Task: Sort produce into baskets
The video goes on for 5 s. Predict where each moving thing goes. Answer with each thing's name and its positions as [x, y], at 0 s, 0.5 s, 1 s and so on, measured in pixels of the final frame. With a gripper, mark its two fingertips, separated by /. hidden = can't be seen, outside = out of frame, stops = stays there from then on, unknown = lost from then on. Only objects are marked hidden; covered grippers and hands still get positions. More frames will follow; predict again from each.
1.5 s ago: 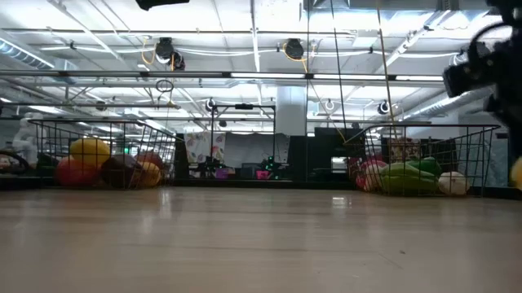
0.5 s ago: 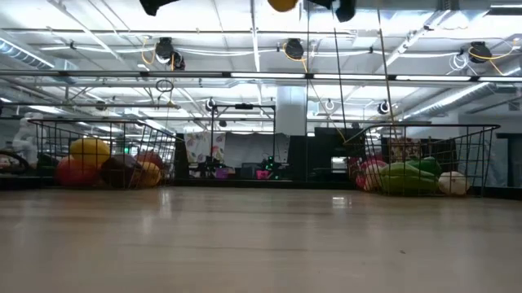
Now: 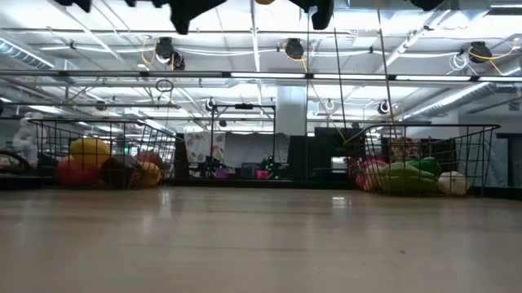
yellow lemon: [264, 1] hidden hidden hidden [263, 0] [263, 0] [263, 0] [259, 0] [203, 67] [150, 105] [144, 136]
robot's left gripper: outside [245, 11]/outside outside outside outside outside outside outside [207, 66]/[215, 61] [147, 101]/[162, 108] [135, 135]/[148, 143]

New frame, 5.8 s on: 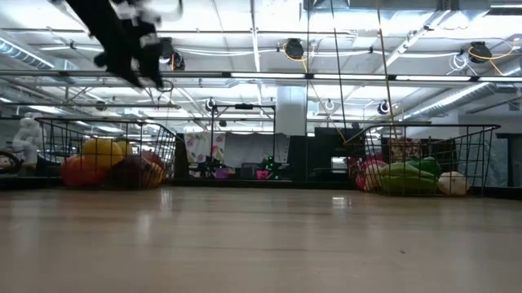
robot's left gripper: [139, 97]/[158, 100] [154, 32]/[150, 8] [139, 47]/[138, 47] [135, 65]/[134, 65] [127, 55]/[126, 54] [123, 59]/[122, 58] stops
robot's right gripper: outside outside [333, 26]/[333, 27] [356, 36]/[356, 36] [376, 59]/[376, 59] [387, 69]/[387, 69] [402, 88]/[402, 88] [410, 64]/[410, 64] [419, 48]/[419, 48] [408, 68]/[408, 68] [405, 79]/[405, 79]

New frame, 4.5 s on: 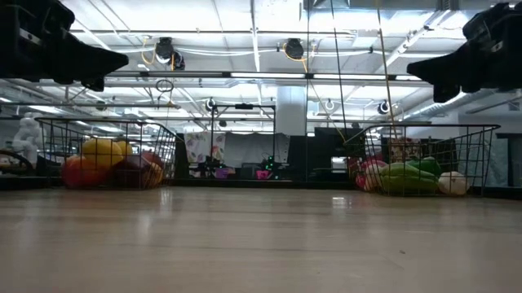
robot's right gripper: [408, 68]/[408, 68] [405, 79]/[405, 79] [410, 78]/[410, 78] [415, 68]/[415, 68] stops

